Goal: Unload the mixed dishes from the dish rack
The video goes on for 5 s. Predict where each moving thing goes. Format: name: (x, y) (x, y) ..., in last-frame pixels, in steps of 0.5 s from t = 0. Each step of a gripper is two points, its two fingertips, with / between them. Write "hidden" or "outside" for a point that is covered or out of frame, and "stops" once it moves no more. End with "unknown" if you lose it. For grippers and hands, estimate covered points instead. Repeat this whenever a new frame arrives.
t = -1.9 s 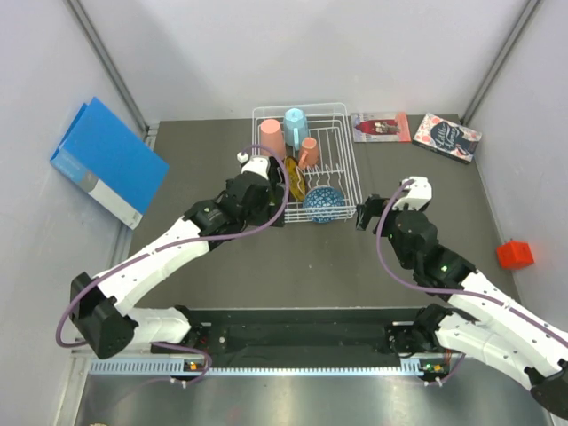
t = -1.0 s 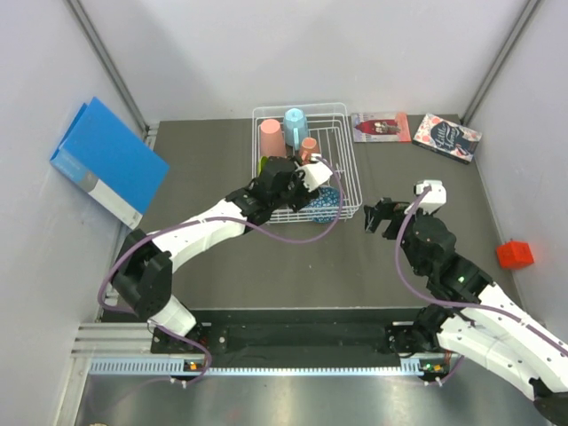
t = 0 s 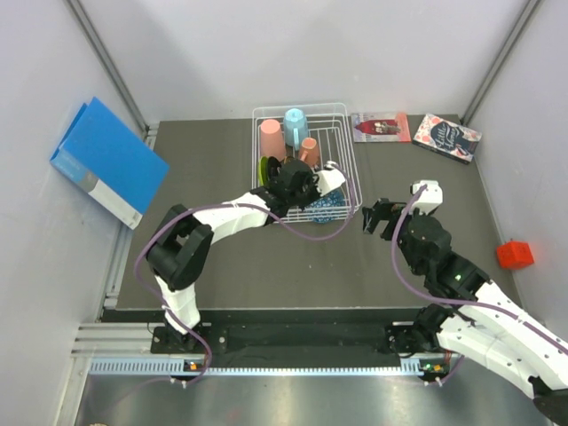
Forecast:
blue patterned bowl: (324, 203) (321, 203) (318, 203) (320, 200) (328, 187) (352, 156) (347, 181) (344, 201) (341, 203) (340, 204) (404, 167)
robot's left gripper: (313, 187)/(317, 194) (313, 187)/(313, 187) (309, 194)/(309, 195) (309, 191)/(310, 191) (309, 181)/(309, 181) (332, 132)/(333, 133) (326, 179)/(328, 179) (326, 200)/(327, 201) (324, 201)/(325, 201) (315, 199)/(328, 201) (261, 180)/(296, 179)
robot's right gripper: (365, 207)/(399, 208) (363, 208)/(396, 209) (361, 209)/(393, 211) (356, 210)/(388, 213) (357, 205)/(389, 209) (368, 180)/(397, 185) (373, 180)/(405, 185) (354, 176)/(376, 178) (353, 194)/(370, 195) (360, 203)/(361, 203) (422, 175)/(423, 175)

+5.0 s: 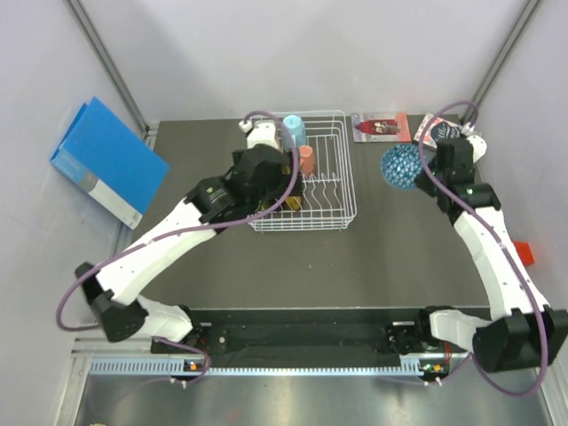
blue patterned bowl: (404, 166) (401, 177) stops
robot's left gripper: (264, 178)/(299, 178) (236, 207)/(270, 206) (236, 213)/(270, 212) (236, 213)/(270, 212) (232, 210)/(266, 208) (260, 190)/(292, 191) (272, 173)/(291, 172) (267, 183)/(283, 181) (278, 185)/(280, 184) (278, 183)/(278, 183) (275, 173)/(276, 173)
robot's right gripper: (420, 177)/(421, 178) (417, 198)/(417, 198) (408, 185)/(415, 190) (400, 185)/(416, 199) (374, 170)/(402, 181) (370, 187)/(401, 192) (374, 194)/(406, 198) (370, 198)/(402, 202) (369, 200)/(400, 204) stops

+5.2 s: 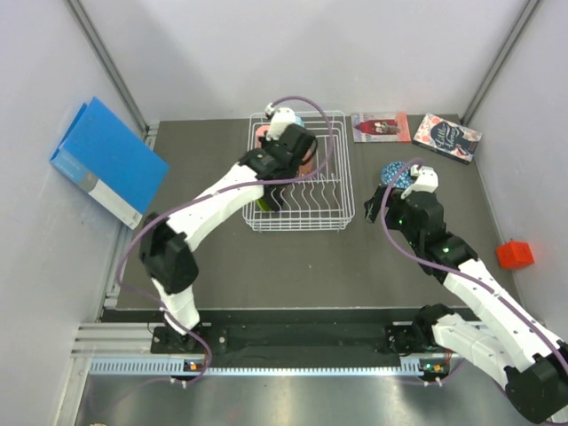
yellow patterned plate: hidden (283, 160) (314, 186) (323, 194) (340, 203) (382, 213) (394, 226) (397, 232) (398, 230) (400, 234) (400, 234)
robot's left gripper: (269, 158)/(270, 158) (265, 161)/(266, 160) (298, 186)/(298, 186) (304, 192)/(305, 192) (304, 199)/(307, 198) (271, 193)/(295, 188) (264, 207)/(288, 203) (263, 212)/(287, 208) (264, 214)/(288, 209) (265, 218)/(290, 213) (251, 188)/(282, 183)
robot's right gripper: (367, 203)/(398, 207) (359, 196)/(387, 200) (346, 189)/(369, 191) (340, 192)/(351, 193) (343, 191)/(343, 191) (400, 209)/(401, 209) (414, 240)/(414, 241) (416, 232)/(417, 233) (415, 234)/(424, 241) (411, 229)/(431, 245) (373, 208)/(393, 215)

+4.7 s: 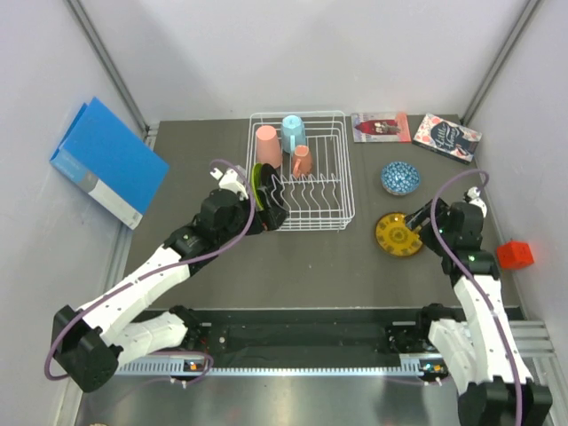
black plate: (271, 187) (271, 187) (271, 187) (271, 187) (271, 187) (269, 180) (275, 174) (309, 194) (332, 204) (328, 206) (332, 243)
robot's left gripper: (262, 217)/(288, 213) (251, 172)/(280, 168) (260, 172)/(274, 172) (255, 177)/(267, 177) (261, 185)/(261, 185) (256, 178)/(257, 178) (260, 166)/(261, 166) (294, 187)/(295, 187) (315, 201)/(316, 201) (307, 201)/(311, 201) (268, 188)/(298, 186)
robot's right gripper: (407, 218)/(425, 234) (357, 209)/(378, 212) (356, 209)/(378, 210) (355, 208)/(377, 209) (354, 207)/(376, 208) (354, 209)/(376, 210) (354, 209)/(375, 210) (341, 205)/(362, 205) (338, 202)/(358, 203) (348, 196)/(349, 196) (352, 236)/(353, 236)

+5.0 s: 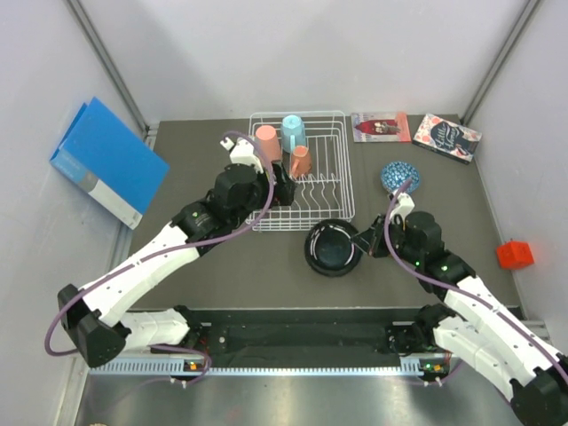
black plate: (333, 248) (335, 272) (325, 268) stops
lime green plate: hidden (263, 187) (263, 187) (263, 187) (263, 187) (263, 187) (261, 187) (258, 180) (279, 166) (309, 184) (322, 193)
robot's left gripper: (265, 186)/(295, 185) (254, 192)/(284, 188) (252, 199)/(281, 196) (250, 198)/(280, 195) (243, 187)/(271, 186) (233, 186)/(256, 186) (249, 184)/(249, 184) (245, 182)/(245, 182) (256, 160)/(257, 160) (289, 186)/(289, 186) (300, 192)/(300, 191)
robot's right gripper: (352, 238)/(353, 238) (351, 262)/(351, 262) (340, 258)/(342, 258) (348, 251)/(369, 251) (358, 224)/(378, 225) (358, 230)/(377, 230) (358, 231)/(376, 231) (358, 231)/(375, 232) (353, 231)/(371, 231) (337, 209)/(356, 207) (331, 203)/(338, 203)

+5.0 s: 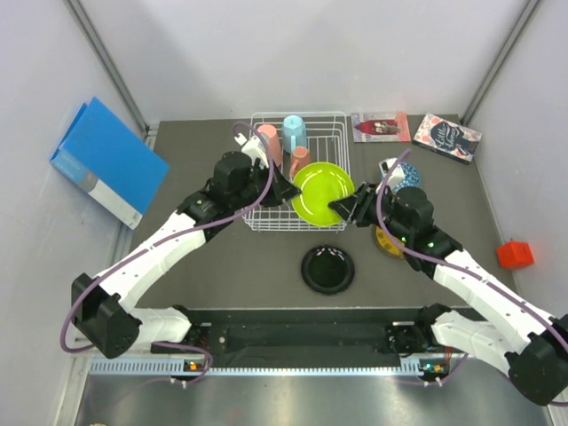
lime green plate: (322, 193) (319, 196) (290, 242) (266, 272) (256, 276) stops
robot's left gripper: (300, 192)/(300, 191) (270, 189)/(298, 184) (206, 176)/(236, 159) (201, 183)/(231, 166) (203, 187)/(233, 171) (204, 188)/(234, 172) (204, 189)/(235, 173) (221, 190)/(252, 179) (225, 186)/(256, 177) (275, 154)/(298, 160) (283, 156)/(301, 164)
robot's right gripper: (331, 203)/(338, 203) (334, 202)/(335, 202) (304, 246)/(305, 245) (278, 269)/(279, 268) (266, 269)/(270, 266) (272, 269)/(281, 262) (290, 254)/(301, 246) (309, 198)/(341, 190) (313, 141)/(339, 142) (327, 170)/(352, 174) (339, 173)/(363, 177)

